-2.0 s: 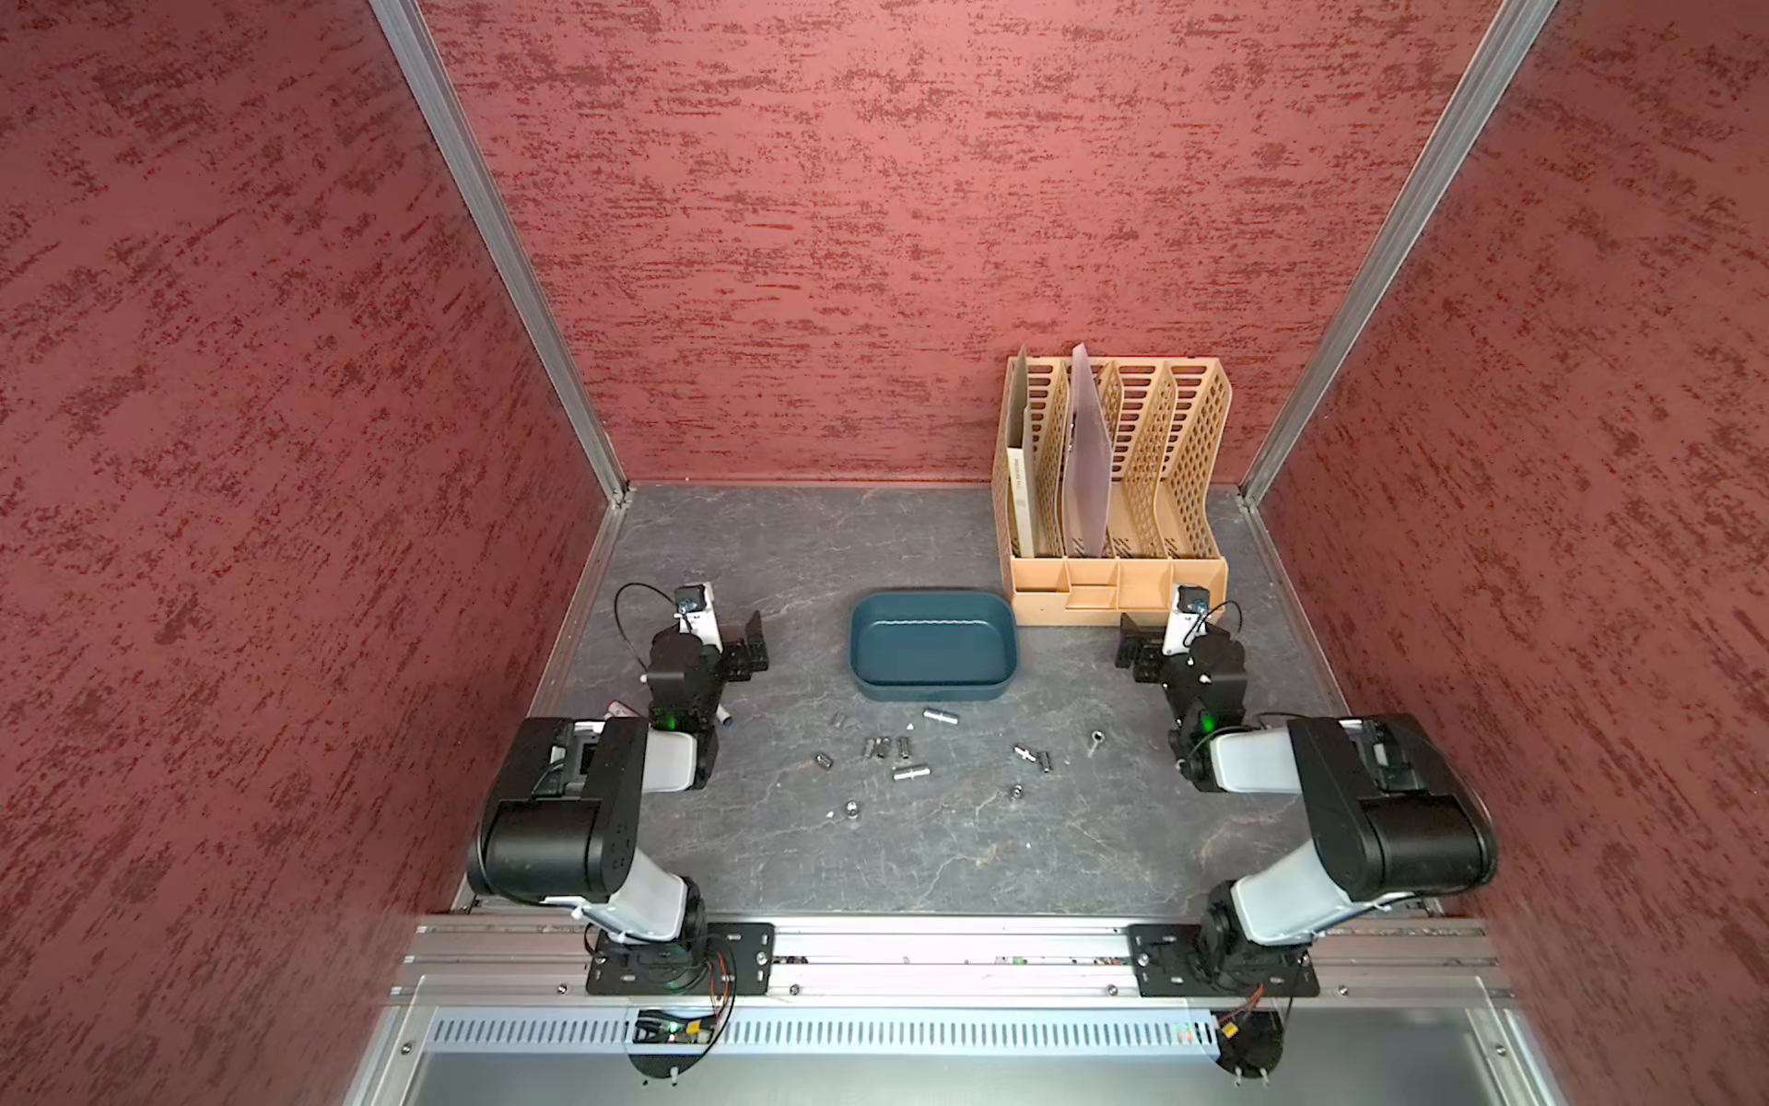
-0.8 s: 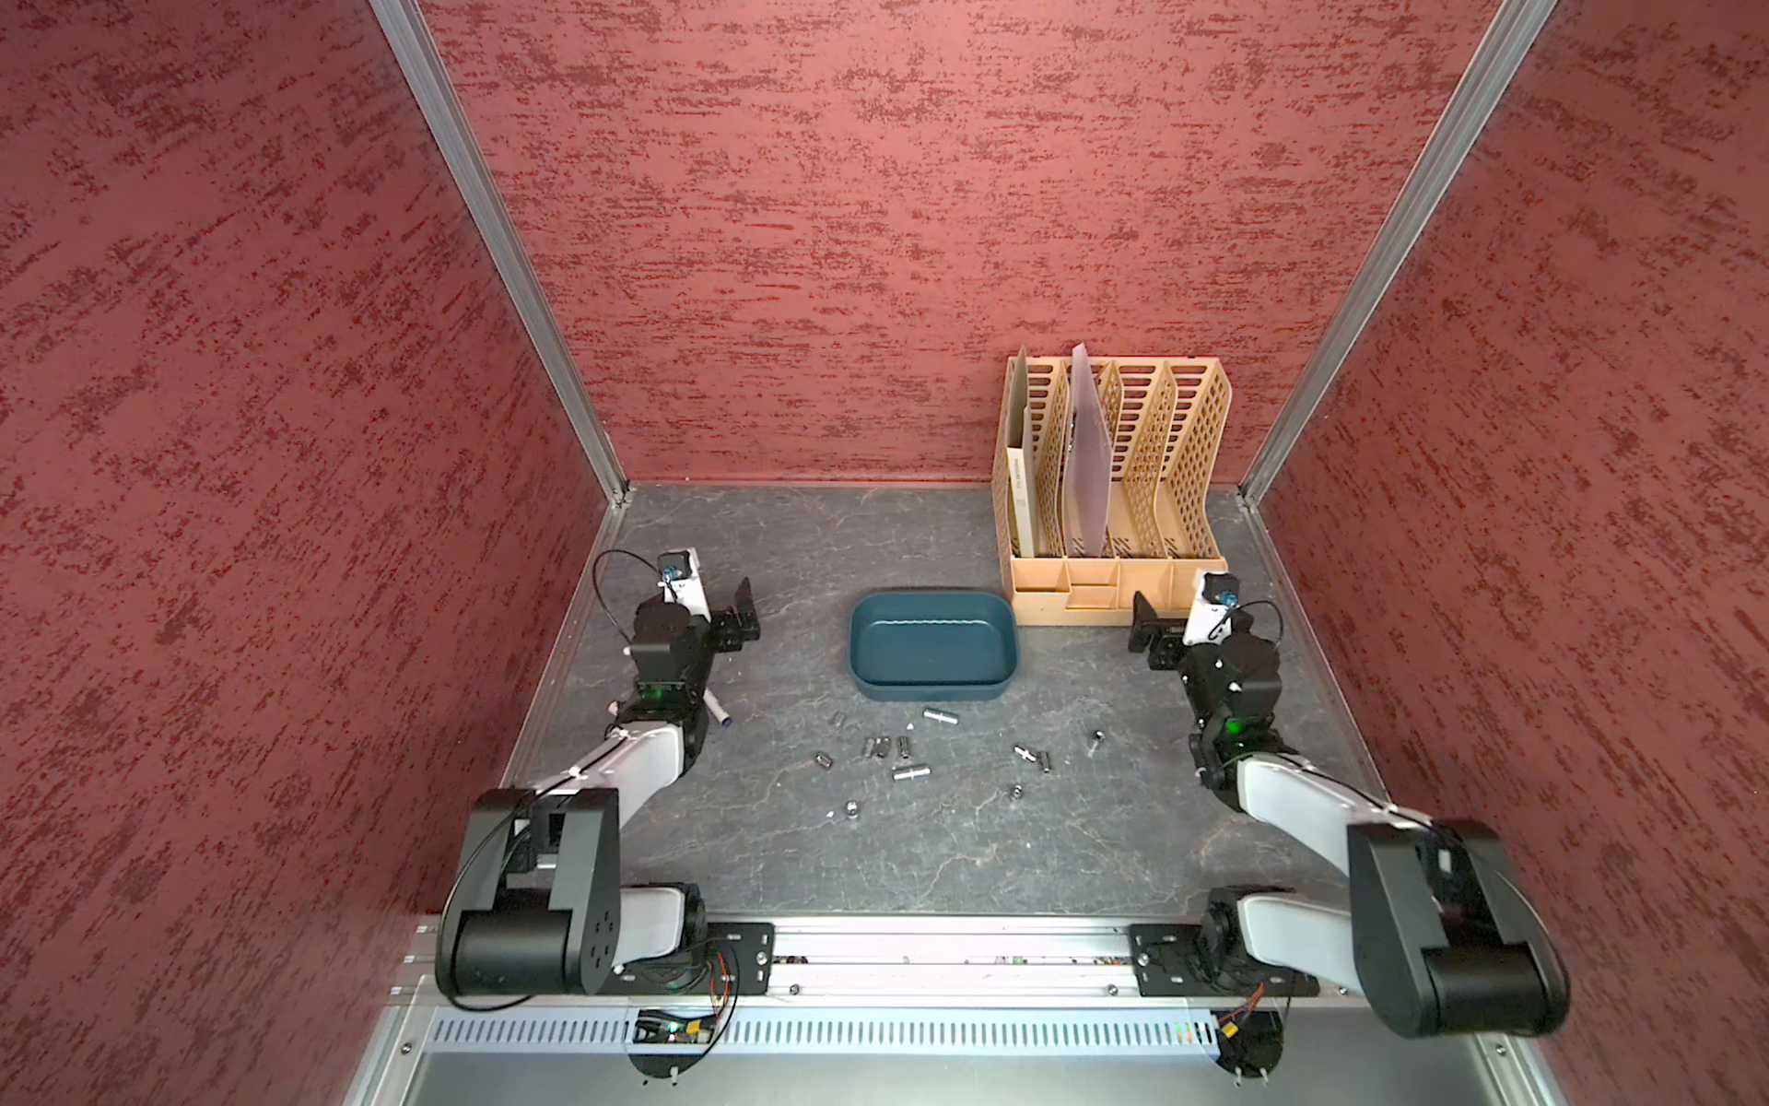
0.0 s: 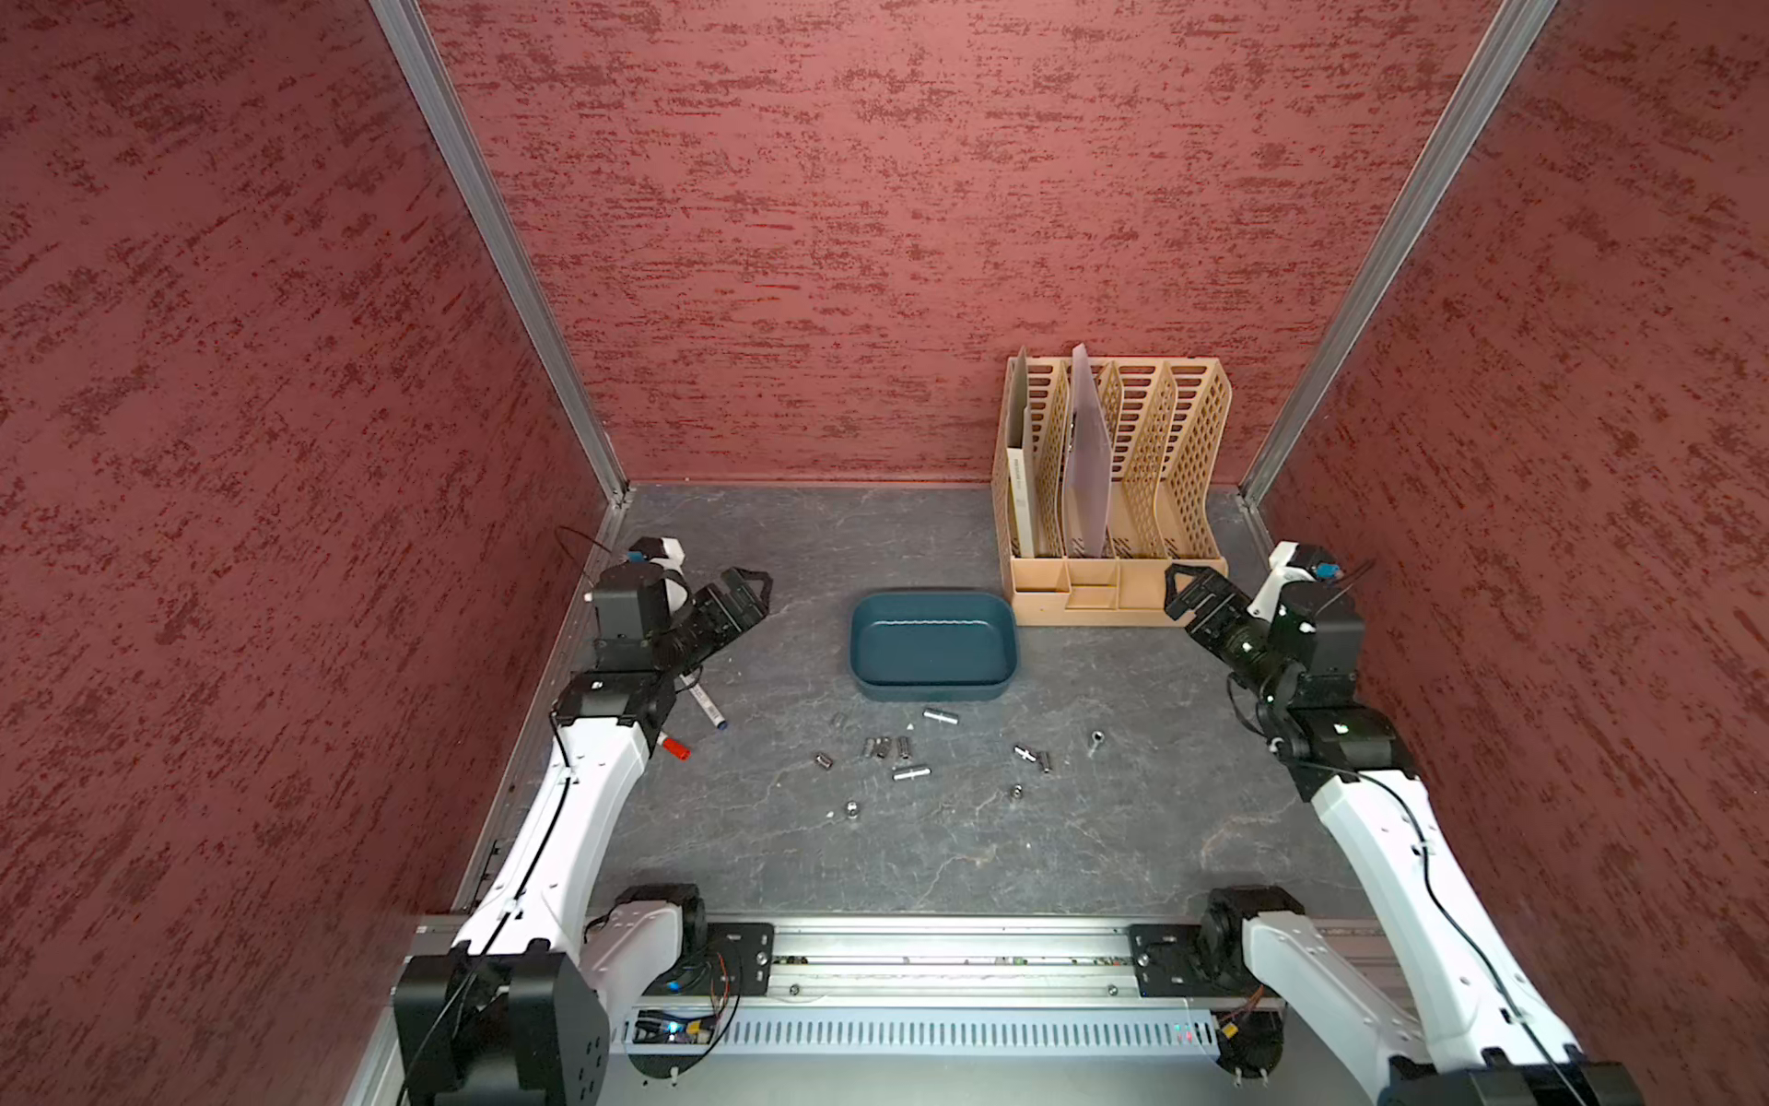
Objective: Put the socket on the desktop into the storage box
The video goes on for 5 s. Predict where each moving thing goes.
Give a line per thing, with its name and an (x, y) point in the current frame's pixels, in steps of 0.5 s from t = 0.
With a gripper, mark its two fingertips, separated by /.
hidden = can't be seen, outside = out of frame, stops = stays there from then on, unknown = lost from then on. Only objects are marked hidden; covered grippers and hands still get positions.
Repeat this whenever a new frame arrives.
robot's left gripper: (720, 613)/(768, 579) (822, 675)/(875, 656) (876, 723)/(935, 719) (891, 737)/(952, 737) (884, 742)/(945, 739) (881, 745)/(941, 741) (876, 745)/(937, 740) (845, 727)/(905, 712) (823, 728)/(881, 708) (816, 740)/(873, 718) (815, 741)/(873, 719)
robot's right gripper: (1169, 569)/(1218, 607) (1145, 642)/(1204, 683) (1120, 699)/(1164, 717) (1093, 724)/(1129, 734) (1086, 727)/(1112, 735) (1086, 731)/(1106, 737) (1090, 732)/(1103, 736) (1070, 682)/(1083, 686) (1017, 647)/(1029, 650) (993, 650)/(1005, 651) (988, 655)/(999, 656)

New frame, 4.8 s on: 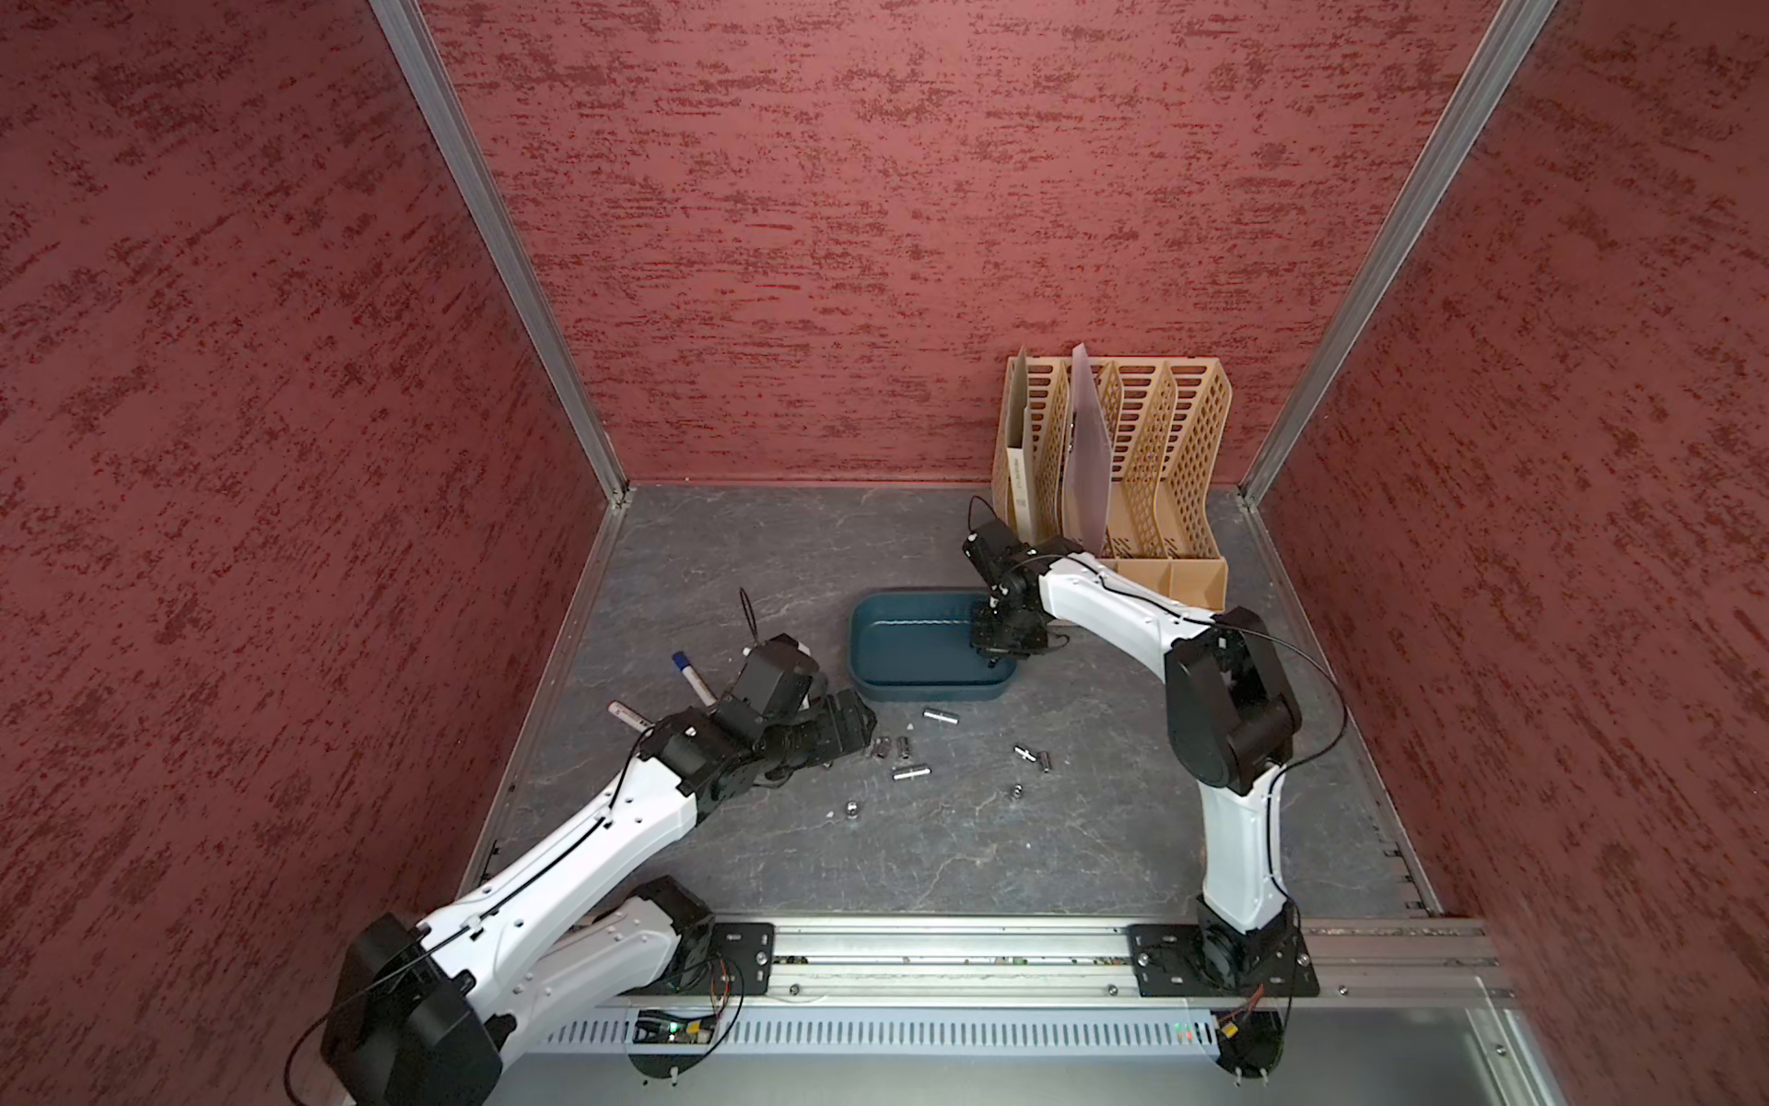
robot's left gripper: (815, 741)/(873, 720) (813, 742)/(871, 720) (811, 741)/(869, 720) (813, 743)/(869, 723) (874, 750)/(930, 740) (909, 762)/(965, 756) stops
robot's right gripper: (988, 653)/(1000, 654) (983, 655)/(1004, 657) (975, 629)/(1003, 631) (999, 659)/(1029, 662) (1029, 705)/(1060, 709) (1041, 733)/(1068, 736) (1042, 749)/(1066, 752) stops

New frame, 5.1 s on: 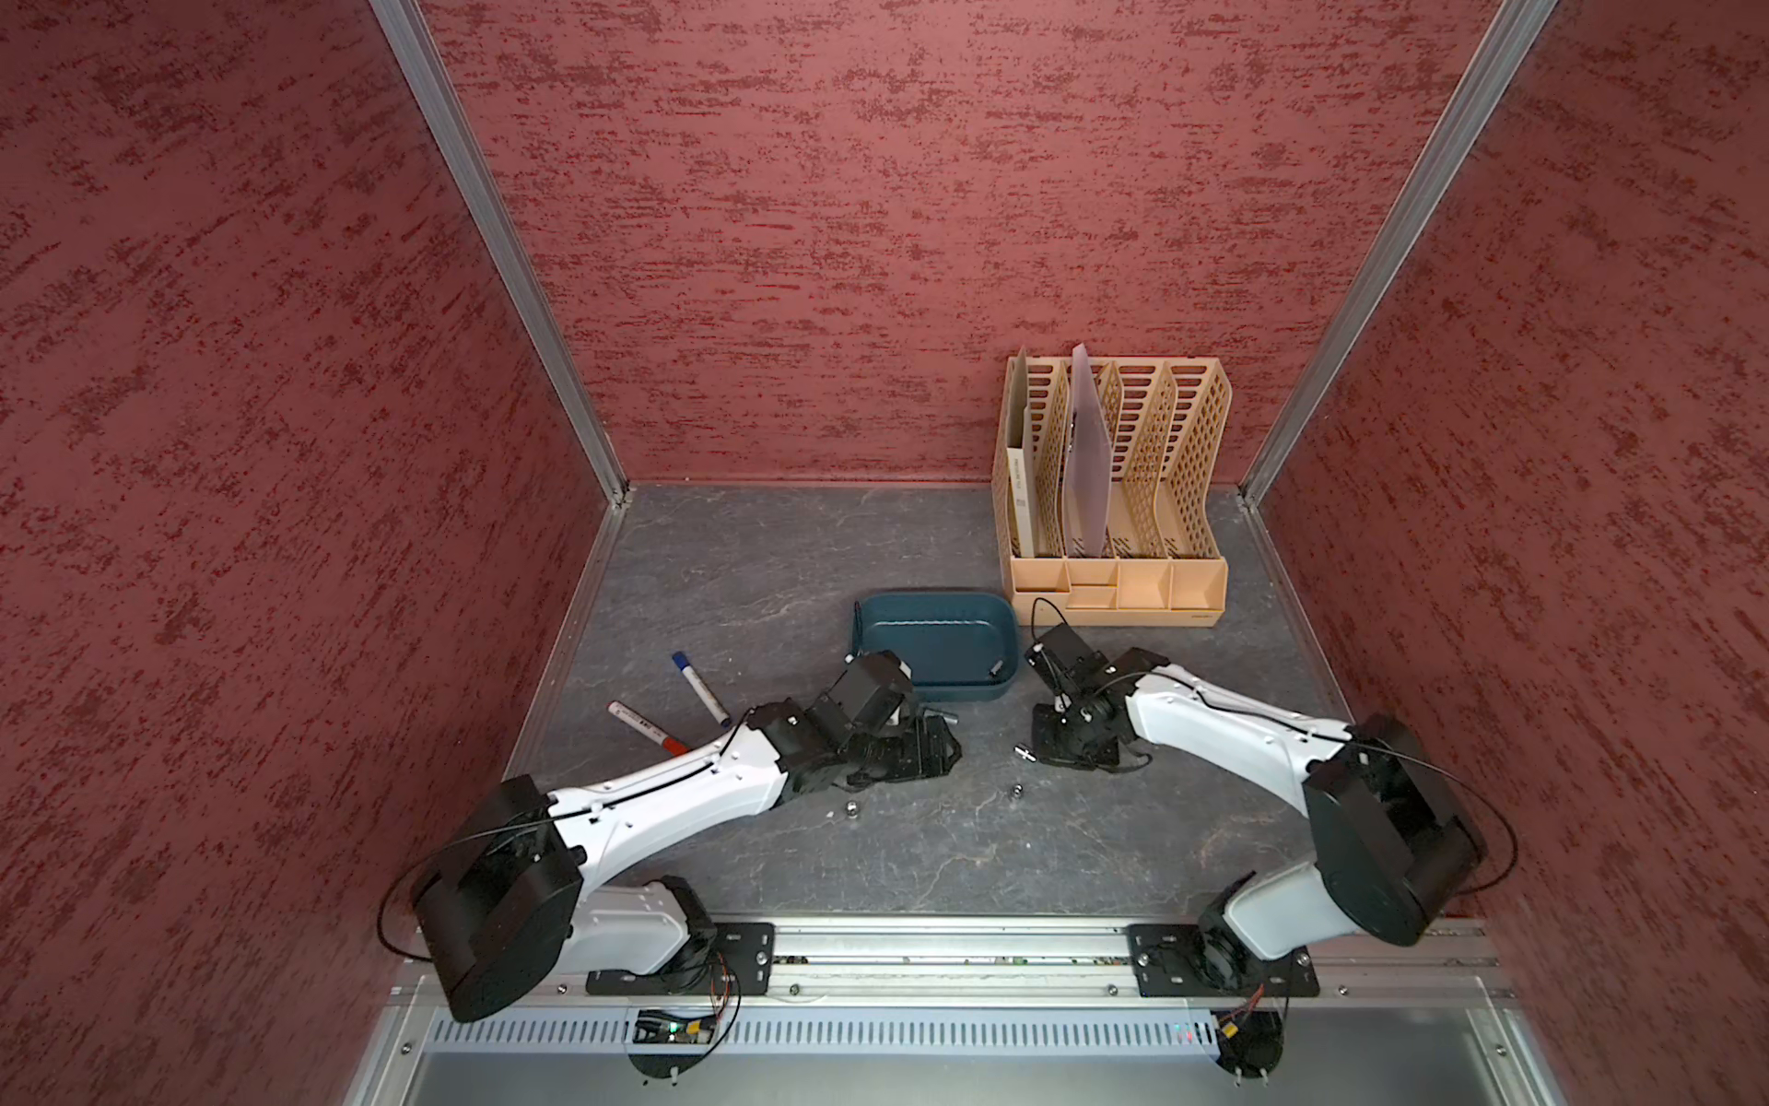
robot's left gripper: (904, 762)/(959, 753) (858, 732)/(912, 715) (818, 722)/(870, 697) (814, 720)/(865, 694) (815, 724)/(866, 698) (814, 735)/(865, 709) (814, 736)/(865, 709) (813, 738)/(864, 712) (808, 739)/(861, 712) (794, 758)/(847, 732) (795, 772)/(845, 749)
robot's right gripper: (1046, 757)/(1057, 758) (1023, 701)/(1035, 702) (990, 668)/(1001, 668) (965, 652)/(976, 652) (956, 657)/(966, 657) (955, 663)/(966, 663) (951, 663)/(971, 663) (953, 646)/(974, 646) (965, 658)/(987, 659) (970, 685)/(995, 685) (940, 728)/(966, 720)

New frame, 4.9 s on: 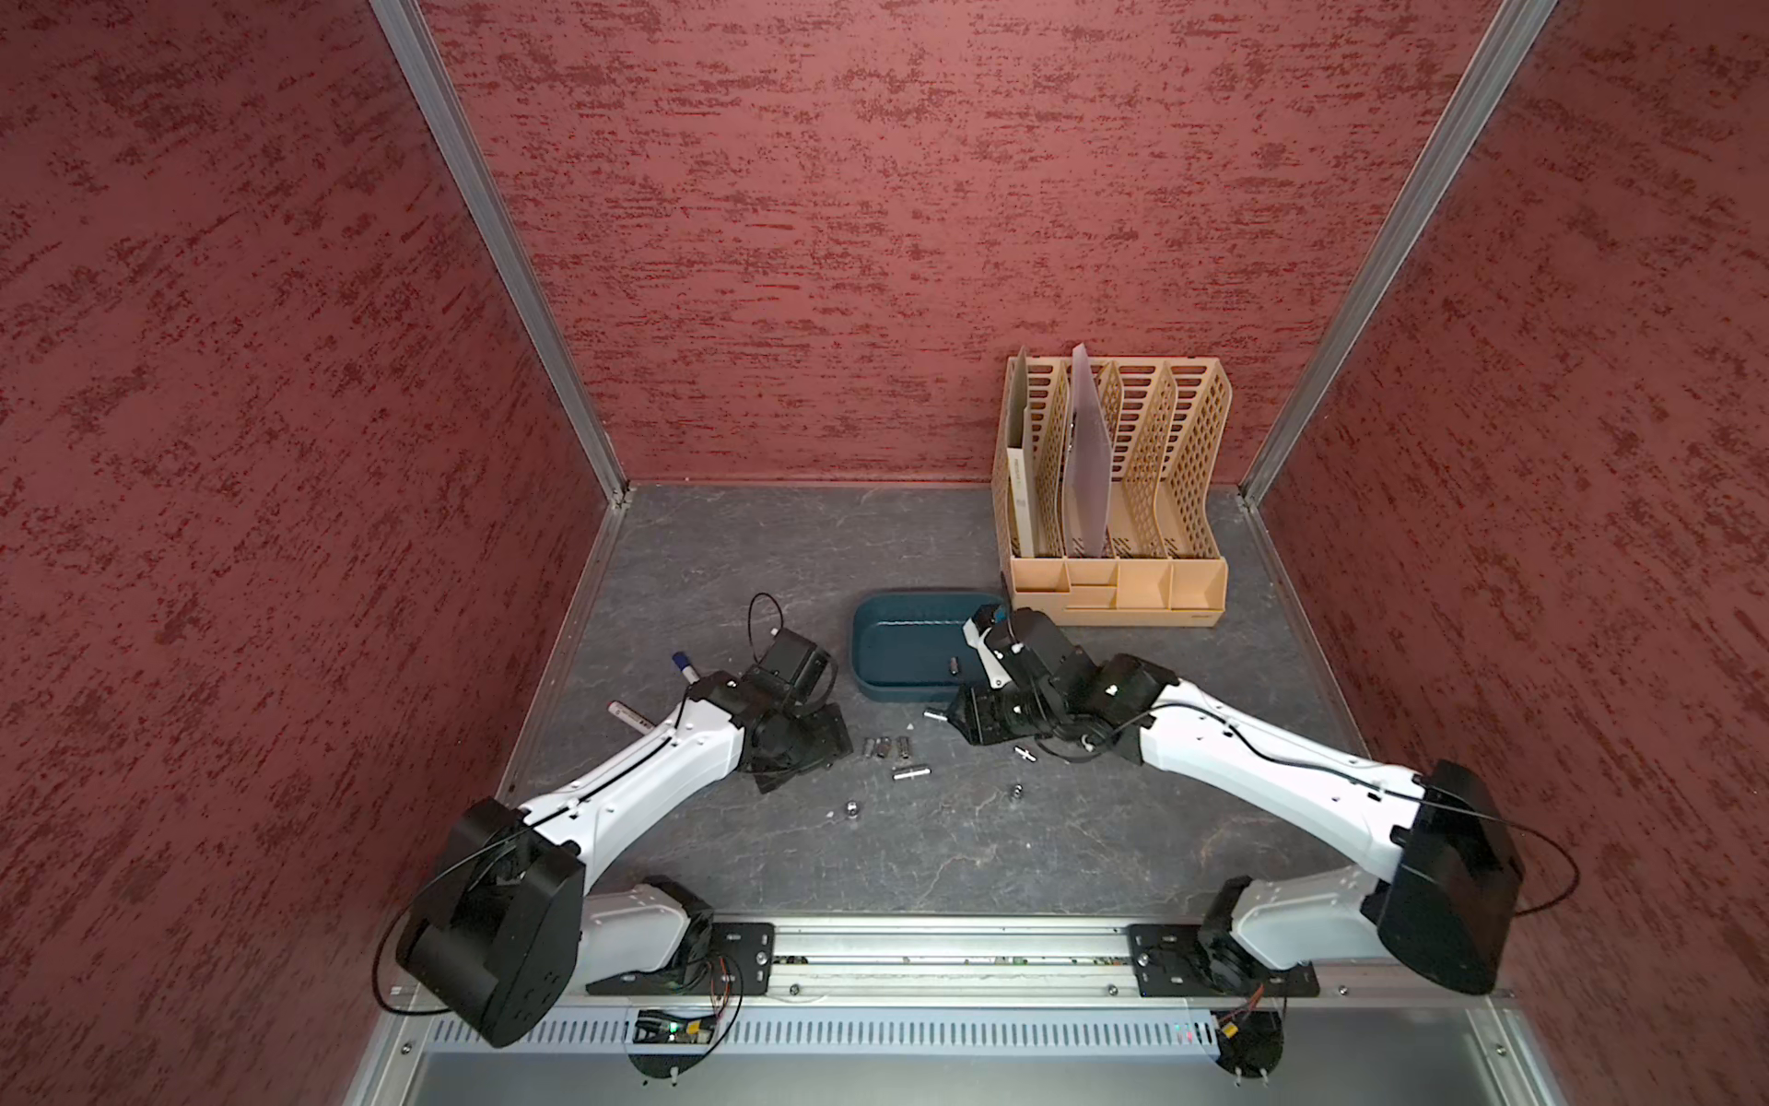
robot's left gripper: (795, 770)/(846, 747) (802, 774)/(846, 754) (808, 772)/(843, 756) (816, 769)/(837, 759) (822, 766)/(833, 761) (827, 752)/(838, 748) (850, 702)/(861, 698) (882, 661)/(893, 658) (894, 658)/(905, 655) (891, 665)/(902, 662) (883, 670)/(907, 665)
robot's right gripper: (947, 718)/(974, 712) (925, 757)/(950, 745) (918, 769)/(943, 754) (917, 768)/(941, 753) (915, 766)/(940, 752) (917, 764)/(942, 750) (924, 749)/(952, 737) (935, 730)/(963, 721) stops

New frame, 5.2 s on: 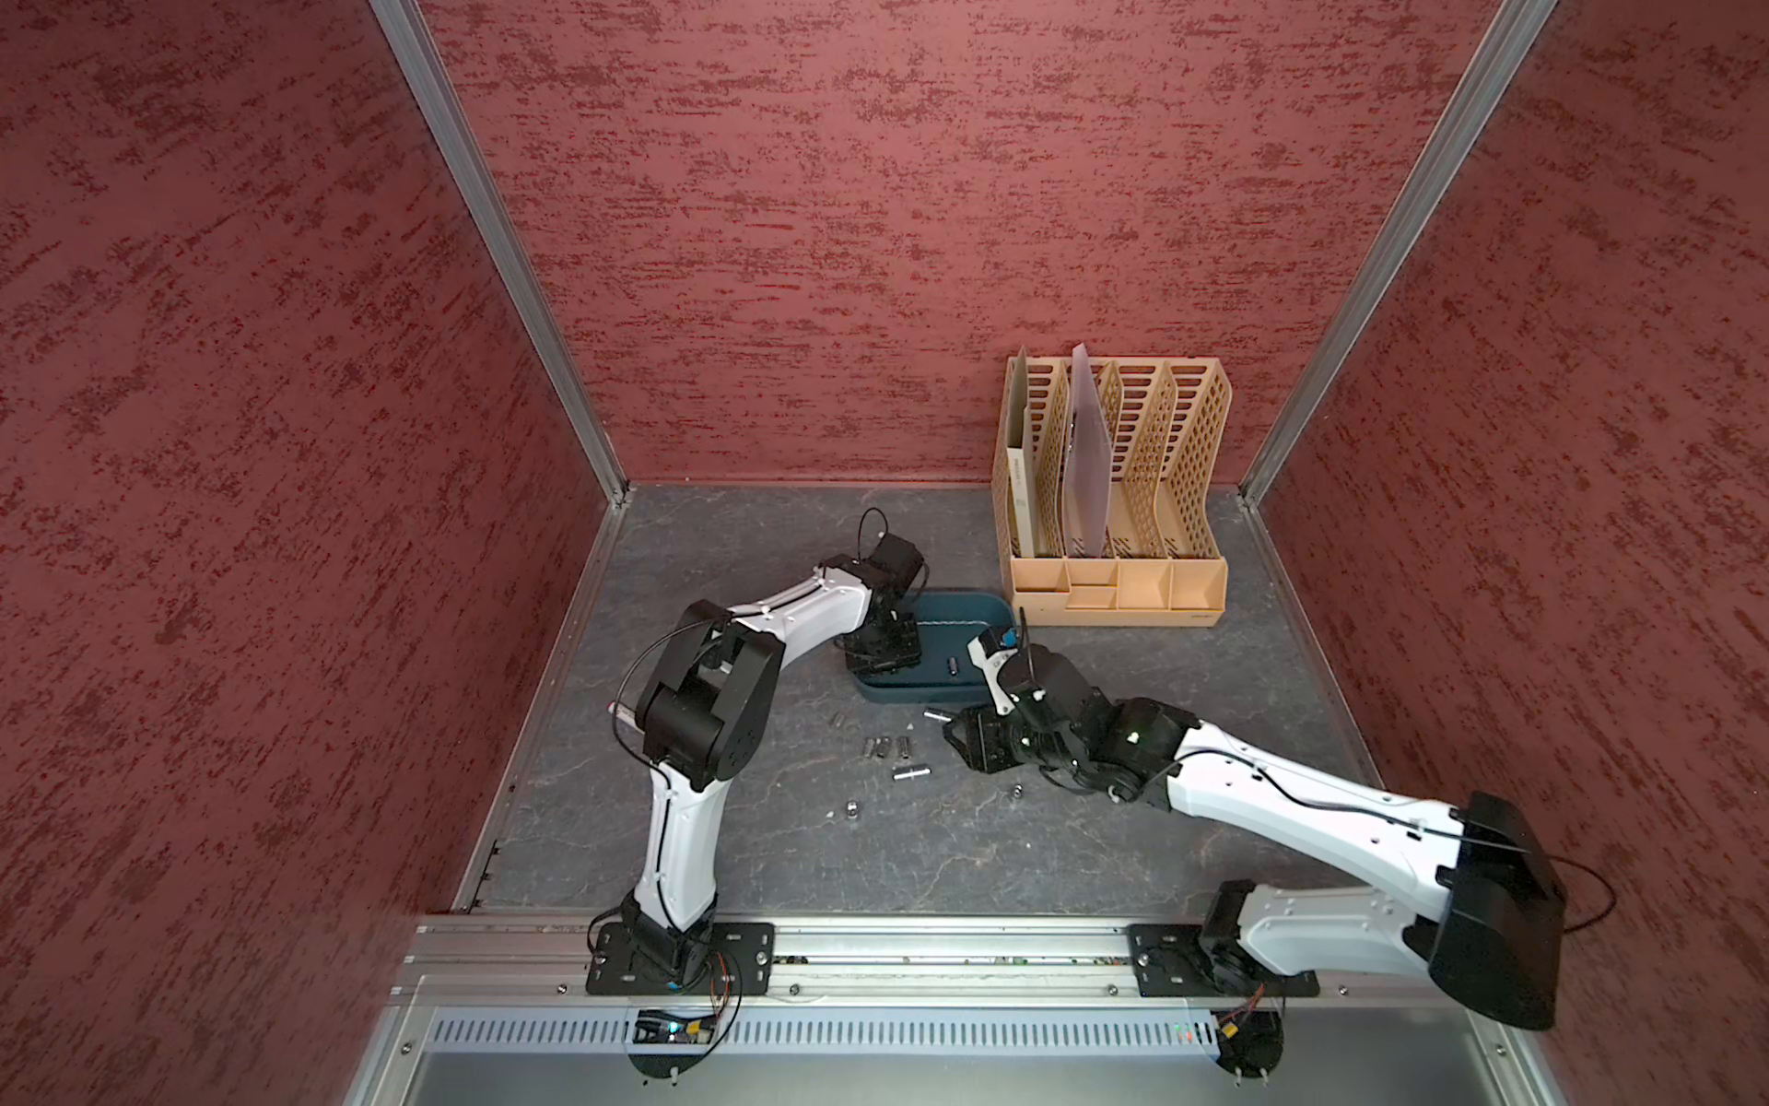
robot's left gripper: (882, 671)/(910, 664) (885, 651)/(919, 644) (890, 660)/(929, 651) (883, 715)/(923, 707) (885, 765)/(925, 756) (887, 772)/(927, 763) (887, 774)/(927, 765) (888, 773)/(928, 764) (887, 771)/(927, 762) (881, 765)/(922, 753) (857, 740)/(898, 723)
robot's right gripper: (945, 731)/(974, 724) (945, 731)/(976, 725) (976, 724)/(1009, 723) (1006, 723)/(1041, 727) (1007, 742)/(1046, 747) (1010, 755)/(1048, 761) (1009, 750)/(1043, 758) (1012, 749)/(1035, 755) (1014, 746)/(1034, 751) (1018, 730)/(1039, 735) (986, 671)/(1007, 674)

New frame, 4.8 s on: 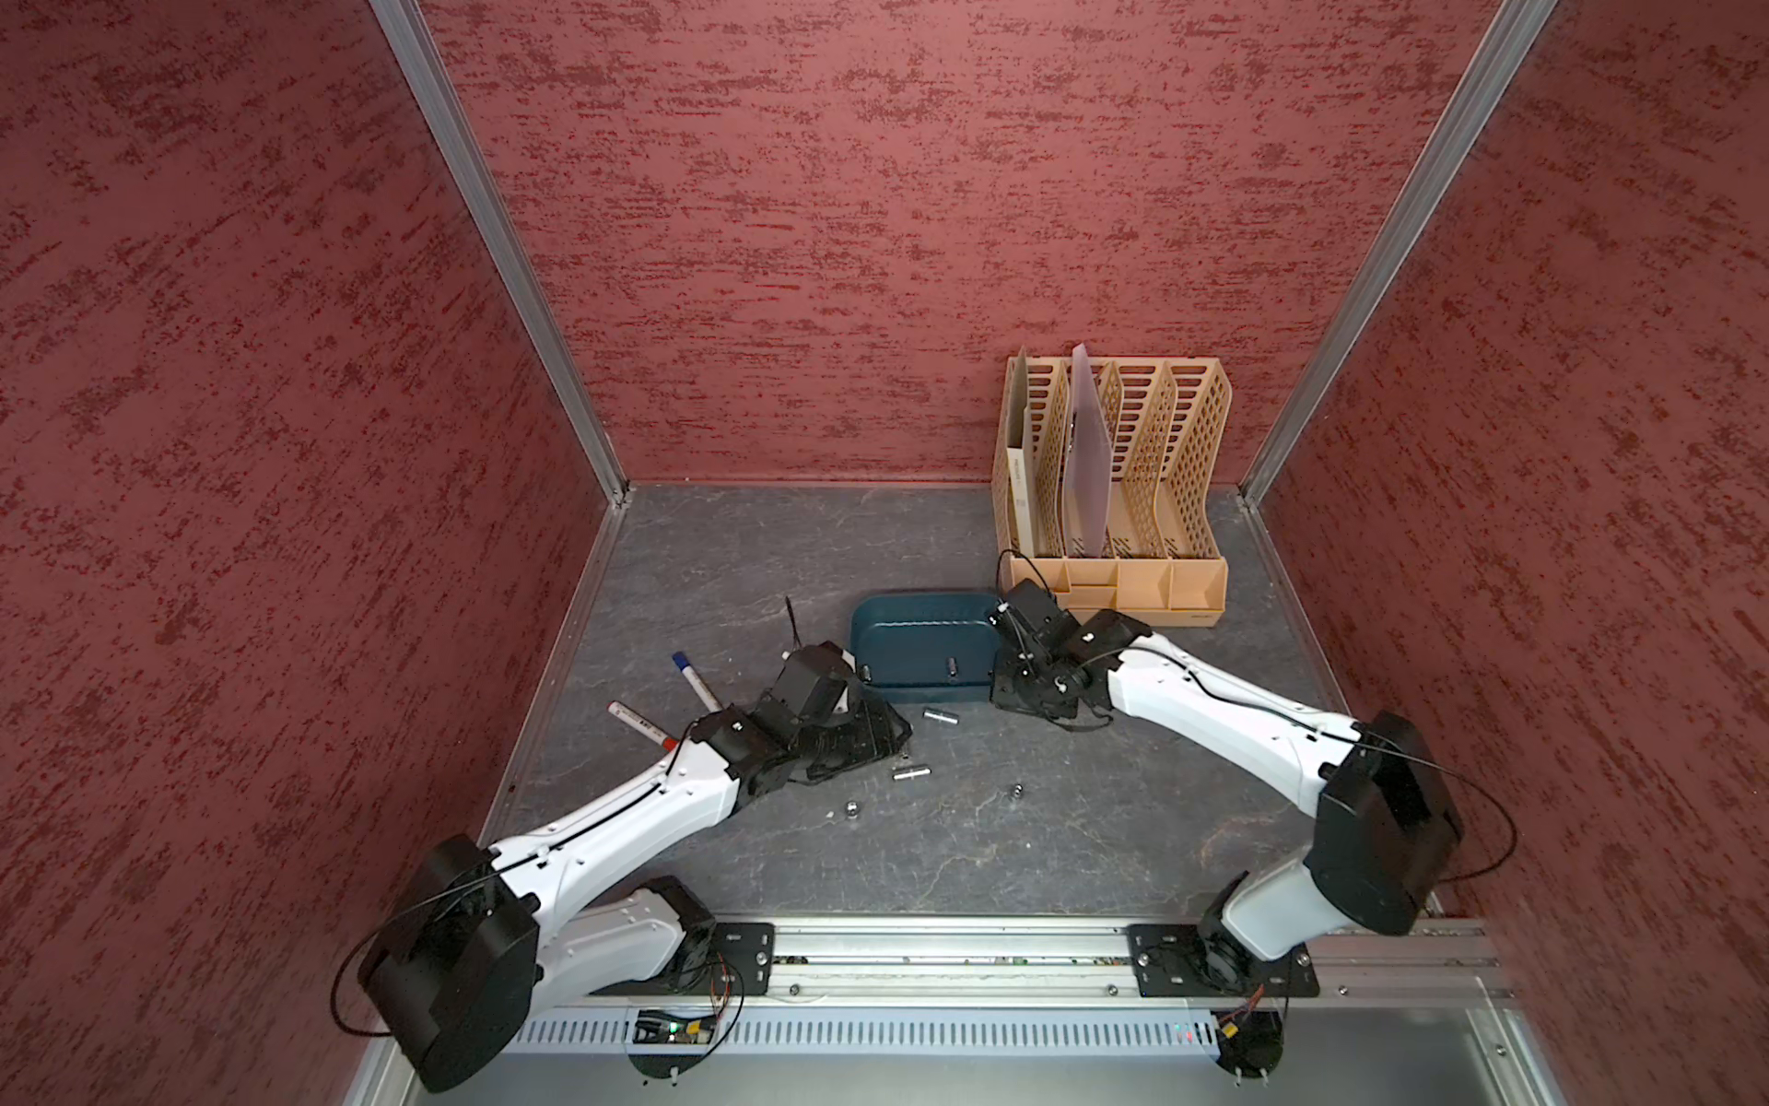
small metal socket: (954, 666) (954, 666) (954, 666) (952, 668) (943, 672) (929, 677) (920, 678) (911, 679) stops
robot's left gripper: (868, 747)/(909, 731) (839, 738)/(881, 718) (831, 736)/(871, 715) (824, 744)/(864, 722) (822, 749)/(862, 727) (820, 753)/(861, 730) (817, 760)/(858, 737) (817, 773)/(861, 752) (825, 803)/(871, 788) (829, 821)/(873, 809) (835, 816)/(870, 808)
robot's right gripper: (1002, 692)/(1023, 696) (964, 653)/(984, 656) (947, 640)/(966, 643) (941, 647)/(960, 650) (940, 647)/(958, 650) (935, 647)/(962, 651) (936, 636)/(964, 640) (947, 655)/(976, 657) (958, 712)/(986, 707) (947, 780)/(971, 765) (946, 796)/(969, 780)

